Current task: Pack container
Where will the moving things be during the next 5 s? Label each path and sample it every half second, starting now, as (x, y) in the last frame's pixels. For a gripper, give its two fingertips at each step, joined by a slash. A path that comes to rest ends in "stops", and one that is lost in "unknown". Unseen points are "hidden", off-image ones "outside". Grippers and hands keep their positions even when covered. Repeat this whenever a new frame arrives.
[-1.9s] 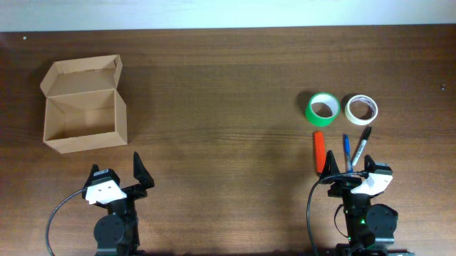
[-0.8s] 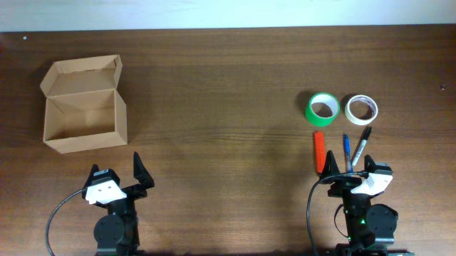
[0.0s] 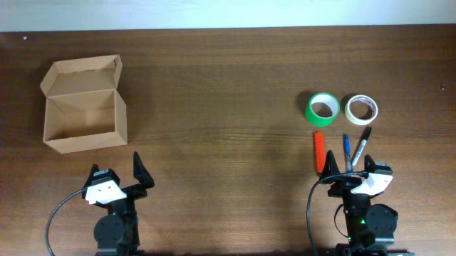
open cardboard box: (84, 105) (84, 105) (84, 105) (84, 105) (84, 105) (84, 105) (84, 104) (83, 104) (98, 78) (158, 49) (205, 84)
robot's left gripper: (97, 165)/(135, 154) (93, 156)/(133, 147) (76, 81)/(124, 75) (55, 54)/(98, 50) (56, 84)/(96, 77) (87, 119)/(115, 112) (116, 116)/(138, 114) (120, 117)/(120, 117) (130, 97)/(130, 97) (201, 72)/(201, 72) (253, 109)/(253, 109)
robot's right gripper: (330, 152)/(365, 156) (329, 152)/(364, 155) (341, 129)/(377, 137) (376, 76)/(416, 91) (448, 100)/outside (440, 115)/outside stops

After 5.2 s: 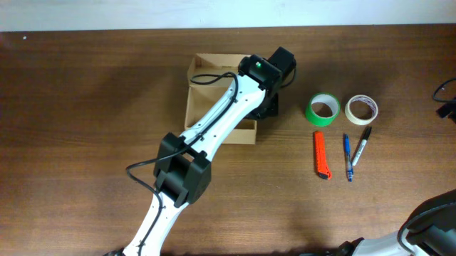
open cardboard box: (222, 99) (236, 97) stops
green tape roll: (322, 110) (322, 110) (322, 110) (322, 110) (322, 110) (322, 110) (318, 101) (309, 80) (255, 83) (223, 100) (224, 107)
robot's left gripper: (258, 114)/(258, 114) (266, 115)/(282, 115) (252, 72)/(289, 76) (120, 23)/(164, 15) (25, 58)/(66, 38) (21, 64)/(61, 44) stops
robot's right gripper: (440, 114)/outside (440, 114)/outside (440, 114)/outside (438, 107)/outside (360, 95)/(376, 107) (331, 113)/(346, 122) (332, 120)/(333, 120) (334, 103)/(334, 103) (262, 72)/(262, 72) (235, 91)/(235, 91) (233, 99)/(233, 99)

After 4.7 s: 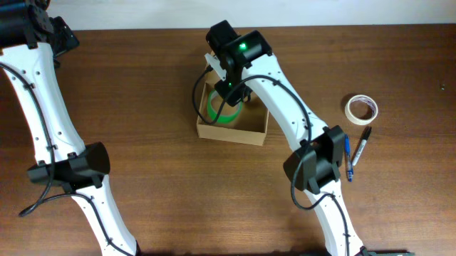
white tape roll: (361, 110) (361, 110) (361, 110) (361, 110) (361, 110) (361, 110) (358, 111) (356, 113) (335, 111) (286, 105) (236, 99)
robot's right gripper: (235, 96)/(236, 96) (231, 98)/(231, 97) (230, 100)/(233, 97) (233, 91)/(243, 84) (365, 46)/(384, 46) (374, 116)/(384, 122) (363, 116)/(374, 123) (363, 122)/(366, 124) (362, 125)/(363, 125) (317, 59)/(317, 59) (241, 86)/(241, 86)

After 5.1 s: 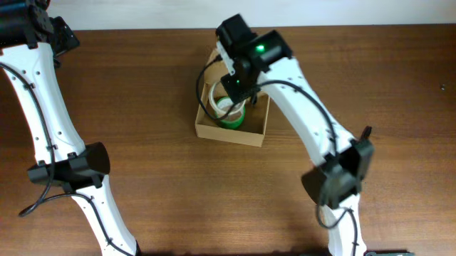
white tape roll: (227, 97) (224, 102) (224, 107) (224, 107) (224, 107) (224, 107) (224, 107) (224, 107) (224, 107) (224, 107) hidden
orange utility knife: hidden (321, 155) (321, 155) (321, 155) (321, 155) (321, 155) (322, 150) (315, 125) (274, 108) (241, 98) (237, 111)
robot's right gripper: (241, 91)/(241, 91) (237, 95)/(238, 95) (235, 102)/(242, 99) (252, 69)/(263, 64) (347, 117)/(367, 120) (315, 158)/(334, 159) (319, 159)/(324, 159) (326, 103)/(330, 103) (276, 66)/(279, 64) (244, 107)/(245, 105) (234, 118)/(235, 115)

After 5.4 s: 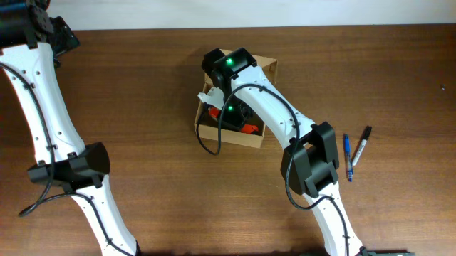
robot's right gripper: (238, 127)/(239, 125) (237, 127)/(239, 124) (235, 129)/(237, 125) (234, 130)/(237, 124) (231, 129)/(237, 118) (260, 92)/(273, 77) (394, 105)/(418, 109) (351, 137)/(369, 140) (345, 150)/(362, 152) (336, 153)/(352, 154) (337, 157)/(349, 157)

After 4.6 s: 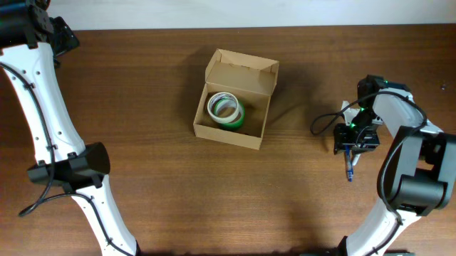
white tape roll: (223, 107) (223, 107) (223, 107) (223, 107) (223, 107) (223, 107) hidden (212, 110) stops
blue pen: (348, 157) (347, 157) (345, 138) (325, 77) (264, 97) (218, 116) (227, 127) hidden hidden hidden hidden
robot's right gripper: (336, 153)/(352, 154) (340, 157)/(348, 157) (344, 154)/(344, 154) (313, 57)/(313, 56) (215, 100)/(215, 100) (220, 114)/(220, 114) (228, 131)/(229, 128) (231, 123)/(237, 110) (374, 70)/(404, 63) (361, 128)/(381, 134) (353, 145)/(370, 153)

